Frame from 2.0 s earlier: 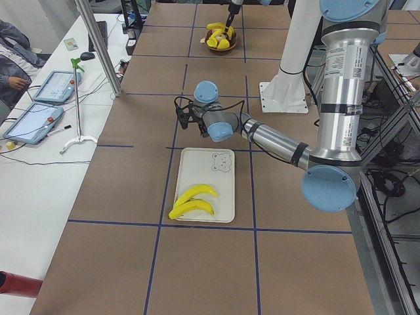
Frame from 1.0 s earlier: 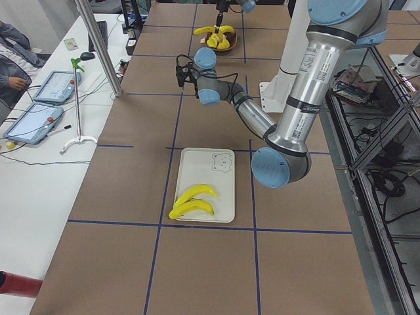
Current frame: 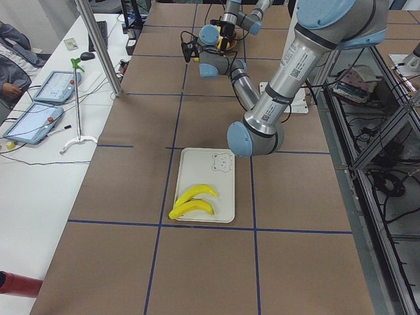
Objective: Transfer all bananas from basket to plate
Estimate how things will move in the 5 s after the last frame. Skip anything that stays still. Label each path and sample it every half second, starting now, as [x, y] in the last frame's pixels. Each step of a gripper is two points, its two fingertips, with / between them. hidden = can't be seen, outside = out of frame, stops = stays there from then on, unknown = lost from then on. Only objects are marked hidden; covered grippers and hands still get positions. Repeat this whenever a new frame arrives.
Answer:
yellow banana with brown tips: [208, 57] [209, 59] [210, 60] [210, 61] [209, 66] [208, 78] [209, 97] [210, 115] [202, 139] [199, 156] [198, 167]
robot's left gripper: [201, 67]/[197, 51] [201, 68]/[197, 53] [204, 69]/[200, 56] [203, 67]/[201, 61] [201, 70]/[199, 64] [197, 84]/[195, 79] [199, 103]/[197, 98] [196, 123]/[193, 119] [189, 146]/[186, 141] [180, 172]/[176, 167] [179, 187]/[176, 181]
robot's right gripper: [220, 59]/[220, 60] [224, 64]/[223, 65] [224, 64]/[223, 66] [224, 64]/[223, 66] [223, 61]/[222, 64] [216, 56]/[216, 57] [211, 48]/[212, 48] [211, 43]/[210, 39] [212, 31]/[210, 25] stops

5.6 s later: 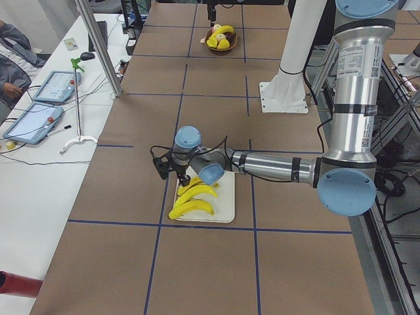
bright yellow banana: [222, 31] [222, 31] [222, 31] [222, 31] [221, 31] [220, 30] [217, 30] [211, 32] [204, 34] hidden hidden
robot's left gripper: [181, 184]/[171, 168] [190, 145]/[183, 129] [196, 130]/[190, 114] [196, 129]/[190, 113] [197, 129]/[191, 113] [198, 129]/[191, 113] [198, 128]/[192, 113] [198, 119]/[193, 104] [200, 99]/[196, 83] [202, 83]/[198, 68] [200, 74]/[195, 59]
robot's right gripper: [213, 27]/[210, 21] [219, 21]/[215, 14] [222, 23]/[218, 16] [226, 29]/[222, 22] [228, 32]/[224, 26] [227, 32]/[225, 29] [226, 28]/[224, 26] [220, 26]/[218, 24] [212, 34]/[211, 33] [213, 49]/[212, 48] [218, 66]/[217, 66]

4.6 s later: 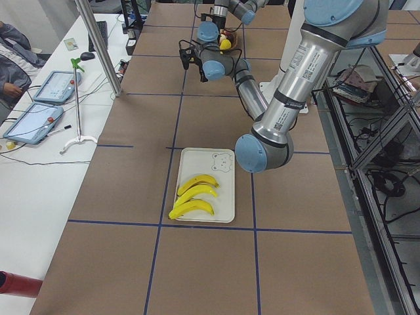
bright yellow banana: hidden hidden hidden [213, 68] [213, 68] [210, 74] [204, 86] [200, 105] [198, 129] [196, 154] [190, 166]
robot's left gripper: [202, 81]/[197, 65] [200, 73]/[194, 57] [204, 79]/[198, 64] [206, 77]/[200, 64] [204, 73]/[202, 68] [204, 73]/[202, 67] [198, 85]/[195, 79] [191, 110]/[189, 104] [192, 142]/[189, 137] [185, 164]/[180, 159] [183, 177]/[178, 172]
robot's right gripper: [214, 54]/[214, 54] [219, 69]/[218, 69] [219, 70]/[219, 71] [220, 70]/[219, 71] [220, 71]/[219, 71] [220, 68]/[219, 70] [219, 67]/[218, 68] [213, 57]/[214, 54] [214, 47]/[213, 42] [212, 36]/[210, 30] [212, 34]/[209, 27]

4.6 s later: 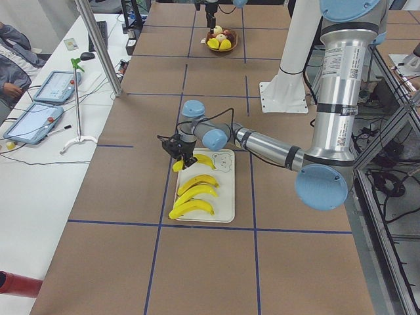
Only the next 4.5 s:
bright yellow banana: [195, 161] [188, 167] [182, 171] stops
robot's left gripper: [184, 169]/[179, 164] [184, 179]/[177, 171] [186, 177]/[176, 163] [186, 187]/[181, 169] [186, 211]/[191, 191] [194, 224]/[201, 202] [199, 225]/[205, 202] [198, 226]/[204, 202] [204, 226]/[209, 203] [204, 226]/[210, 203]
robot's right gripper: [212, 34]/[209, 28] [212, 33]/[209, 27] [212, 32]/[209, 26] [212, 22]/[208, 15] [216, 12]/[211, 6] [218, 4]/outside [224, 3]/outside stops

